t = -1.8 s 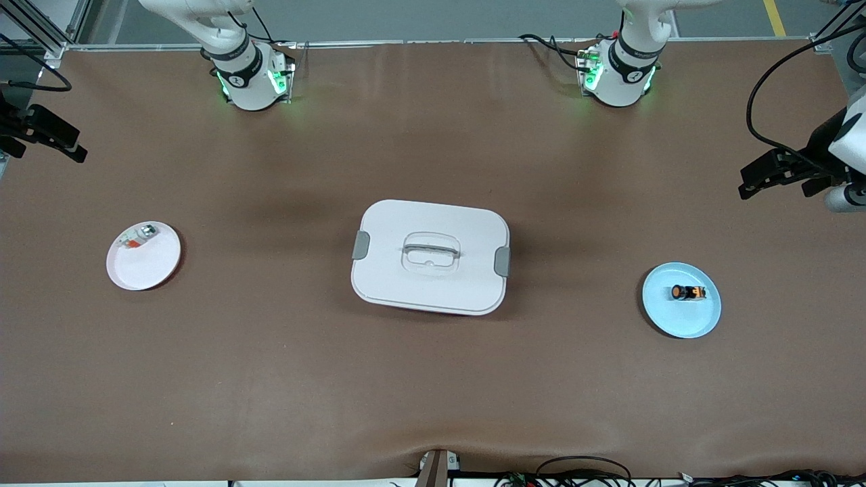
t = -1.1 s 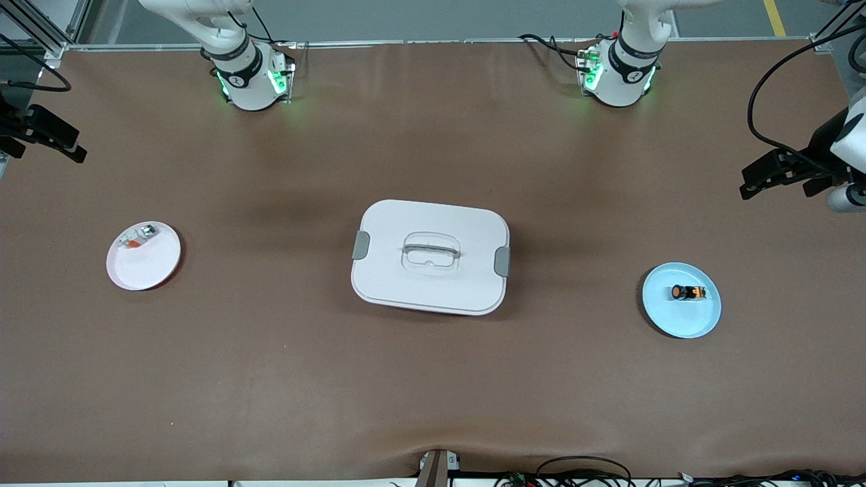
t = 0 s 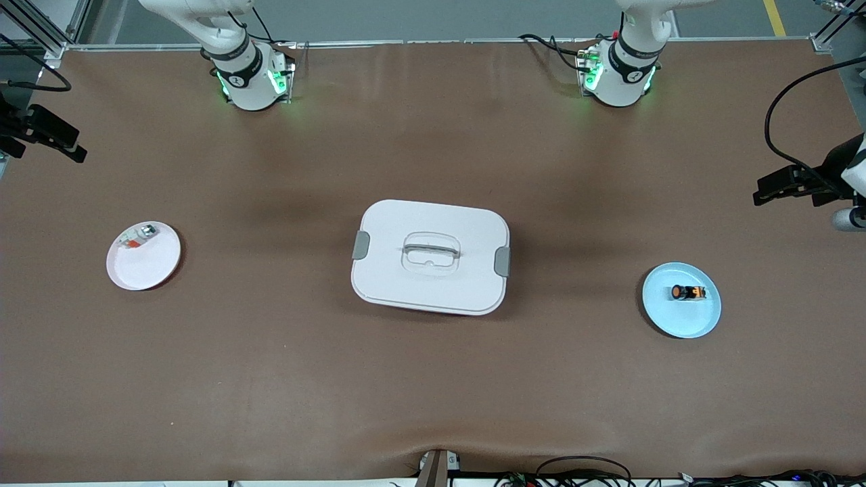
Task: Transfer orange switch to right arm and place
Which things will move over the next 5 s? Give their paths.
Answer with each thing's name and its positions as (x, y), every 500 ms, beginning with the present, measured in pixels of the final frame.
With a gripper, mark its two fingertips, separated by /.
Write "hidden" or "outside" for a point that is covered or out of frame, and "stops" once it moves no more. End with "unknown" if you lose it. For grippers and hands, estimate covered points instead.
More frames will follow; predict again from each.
robot's left gripper: (757, 201)/(812, 202) (732, 225)/(781, 229) (719, 246)/(763, 252) (701, 267)/(741, 274) (690, 278)/(728, 284) (687, 286)/(724, 292) (678, 291)/(714, 297) (673, 291)/(708, 297) (672, 291)/(707, 296) stops

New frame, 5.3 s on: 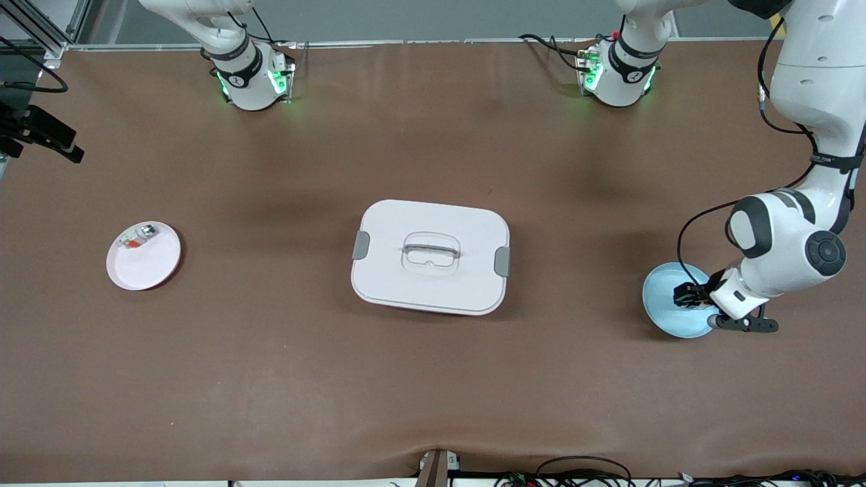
orange and black switch: (690, 295) (698, 277) (706, 259) (690, 234) (650, 225) (605, 215) (551, 206) (494, 195) (452, 188) (409, 182) (384, 175)
robot's left gripper: (678, 300)/(705, 303) (697, 286)/(725, 286) (696, 262)/(726, 259) (682, 238)/(709, 230) (639, 231)/(663, 217) (594, 228)/(614, 206) (539, 229)/(553, 200) (474, 221)/(482, 187) (424, 215)/(426, 180) (390, 210)/(390, 175) (378, 202)/(380, 168)

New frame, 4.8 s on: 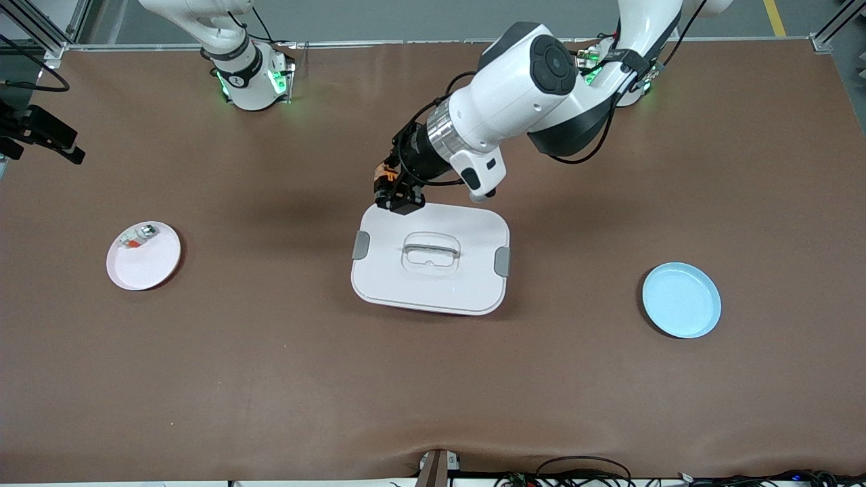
robot's right gripper: (22, 155)/(79, 159) (1, 161)/(60, 167) (34, 179)/(89, 184) (91, 197)/(136, 192) (152, 197)/(184, 185) (213, 192)/(237, 177) (280, 182)/(307, 169) (324, 180)/(355, 166) (354, 193)/(385, 179) (363, 193)/(395, 179) (373, 191)/(396, 180)

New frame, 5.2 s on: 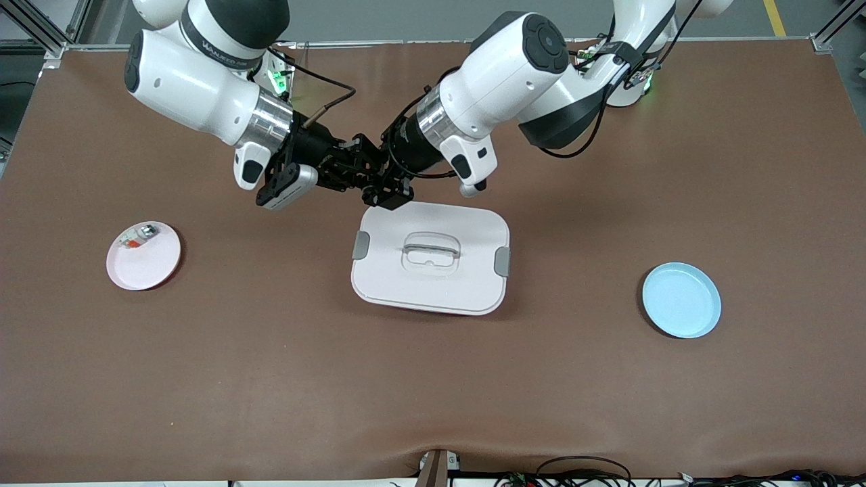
orange and black switch: (374, 173) (372, 174) (348, 197) (284, 219) (211, 232) (175, 239) (156, 245) (137, 251) (139, 250) (149, 249) (154, 251)
robot's left gripper: (368, 202)/(370, 168) (367, 202)/(369, 168) (370, 208)/(373, 163) (385, 224)/(387, 179) (430, 262)/(429, 217) (476, 277)/(478, 233) (519, 273)/(537, 238) (556, 274)/(587, 253) (597, 272)/(638, 267) (665, 271)/(709, 267) (728, 260)/(775, 254)
robot's right gripper: (379, 189)/(394, 180) (379, 189)/(393, 181) (357, 196)/(371, 185) (296, 221)/(309, 207) (207, 240)/(219, 224) (149, 251)/(159, 234) (142, 264)/(151, 248) (121, 266)/(128, 252) (132, 258)/(139, 245) (144, 258)/(149, 244) (149, 260)/(153, 247)

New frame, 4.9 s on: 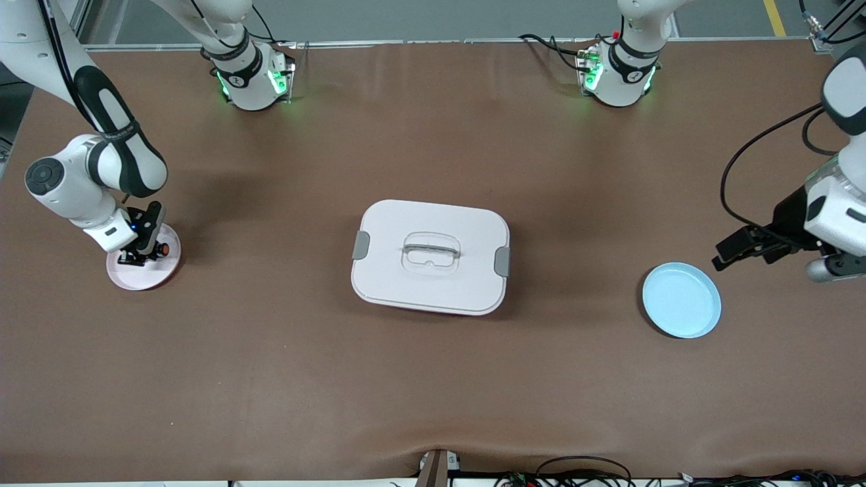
robot's left gripper: (718, 266)/(764, 260) (748, 247)/(799, 241) (752, 243)/(804, 237) (742, 230)/(796, 225) (749, 226)/(804, 220) (750, 226)/(805, 220) (752, 225)/(807, 219) (759, 223)/(816, 216) (752, 216)/(809, 211) (749, 206)/(805, 200) (746, 205)/(803, 200)
robot's right gripper: (149, 259)/(154, 246) (147, 263)/(152, 250) (151, 265)/(155, 252) (147, 269)/(153, 250) (137, 277)/(147, 244) (105, 268)/(124, 234) (58, 256)/(85, 220) (48, 235)/(88, 210) (38, 223)/(89, 217) outside/(47, 214) outside/(41, 195)

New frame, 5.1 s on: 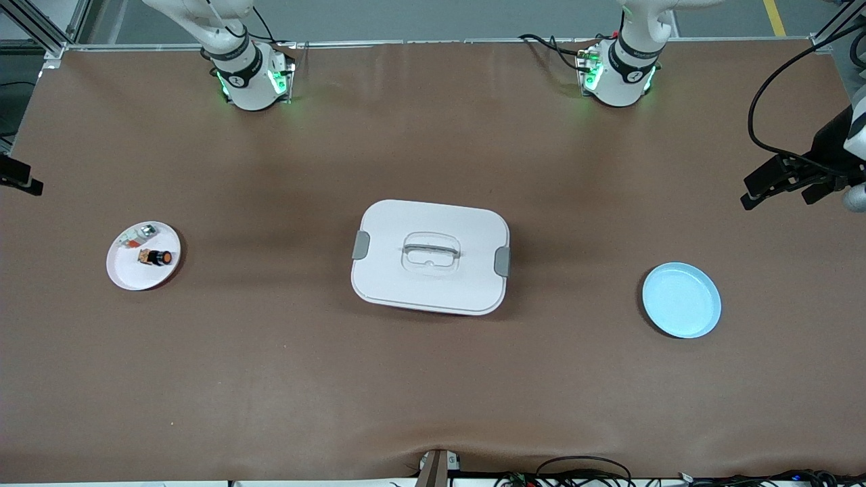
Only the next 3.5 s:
robot's right gripper: outside/(39, 190) outside/(42, 179) outside/(51, 175) outside/(40, 171) outside/(32, 159) outside/(38, 158) outside/(55, 150) (10, 154)/(70, 149)

